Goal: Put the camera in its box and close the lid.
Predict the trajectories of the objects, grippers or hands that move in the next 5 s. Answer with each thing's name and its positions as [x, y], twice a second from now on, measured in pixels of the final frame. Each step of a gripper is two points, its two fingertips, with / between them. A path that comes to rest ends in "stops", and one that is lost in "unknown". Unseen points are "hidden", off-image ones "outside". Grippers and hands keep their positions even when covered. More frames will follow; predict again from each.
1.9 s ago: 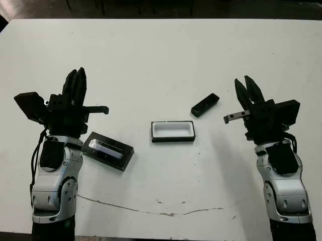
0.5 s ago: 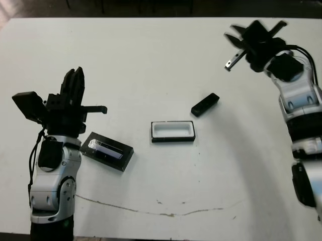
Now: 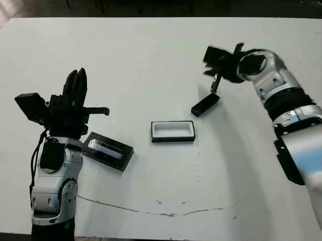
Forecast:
slim black camera: [205, 105] [205, 105] [209, 109] [205, 118] stops
right gripper: [203, 73]/[205, 66] [197, 91]/[198, 84] [211, 102]/[211, 96] [219, 121]/[217, 115] [231, 88]/[233, 79] [221, 91]/[227, 86] [211, 108]/[226, 95] [202, 124]/[225, 105] [200, 129]/[227, 109] [201, 129]/[220, 114] [204, 129]/[215, 117]

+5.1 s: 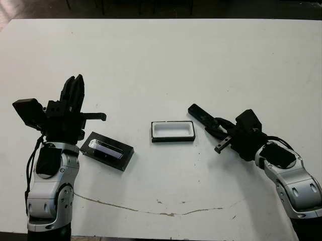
slim black camera: [204, 117] [209, 109] [203, 78] [186, 104] [182, 117] [179, 125] [175, 127] [173, 129] stops
left gripper: [73, 76]/[80, 74] [73, 76]/[80, 75] [76, 75]/[83, 73] [76, 75]/[83, 73] [76, 76]/[84, 74] [77, 76]/[84, 74] [77, 77]/[84, 75] [78, 79]/[85, 77] [78, 79]/[85, 78] [77, 80]/[84, 78] [71, 69]/[80, 70]
right gripper: [205, 129]/[215, 118] [209, 120]/[220, 111] [211, 90]/[217, 78] [196, 112]/[198, 98] [192, 124]/[191, 109] [189, 131]/[187, 116] [186, 134]/[184, 119] [182, 134]/[182, 117] [178, 124]/[182, 96] [177, 102]/[198, 66] [196, 92]/[218, 71]

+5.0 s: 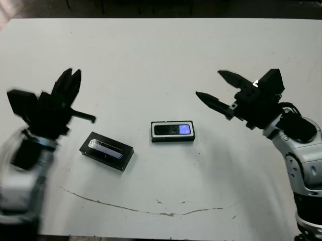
black box lid: [107, 151] [107, 151] [107, 151] [107, 151] [107, 151] [107, 149] [107, 147] [110, 142] [121, 126] [133, 110] [145, 115]
left gripper: [71, 69]/[80, 70] [104, 93]/[105, 109] [111, 111]/[105, 154] [110, 120]/[99, 163] [110, 129]/[94, 171] [106, 131]/[93, 168] [101, 132]/[93, 163] [99, 131]/[96, 156] [109, 119]/[111, 143] [119, 108]/[126, 130] [131, 113]/[138, 134]
right gripper: [196, 92]/[218, 71] [203, 91]/[209, 85] [208, 90]/[214, 84] [208, 91]/[214, 85] [209, 93]/[215, 86] [210, 94]/[215, 88] [210, 96]/[216, 90] [210, 97]/[216, 91] [210, 96]/[215, 90] [209, 95]/[214, 89] [215, 84]/[222, 79]

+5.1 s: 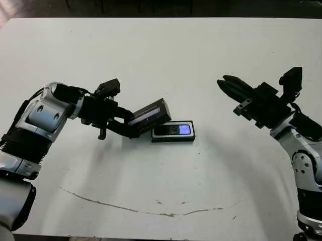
black box lid: [148, 117] [152, 125] [158, 116] [161, 121] [163, 121] [169, 120] [171, 123] [176, 129] [177, 131] [175, 131] [174, 131]
left gripper: [134, 115]/[140, 136] [136, 125]/[142, 144] [142, 118]/[150, 137] [145, 121]/[152, 141] [147, 121]/[153, 142] [153, 119]/[159, 140] [155, 119]/[162, 142] [161, 120]/[167, 143] [162, 121]/[168, 144] [164, 119]/[166, 148] [167, 113]/[165, 155]
right gripper: [217, 81]/[223, 76] [216, 80]/[222, 75] [215, 82]/[222, 77] [215, 83]/[221, 78] [215, 84]/[221, 78] [215, 86]/[221, 80] [215, 86]/[221, 81] [214, 85]/[220, 80] [214, 86]/[220, 81] stops

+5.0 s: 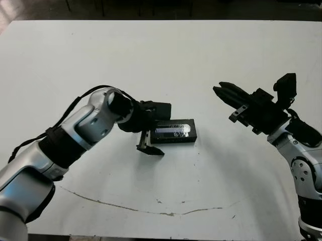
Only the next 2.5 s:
left gripper: [167, 113]/[165, 155] [121, 111]/[126, 150] [97, 73]/[122, 91] [126, 91]/[144, 104] [155, 109]/[166, 117] [178, 123]/[184, 128]

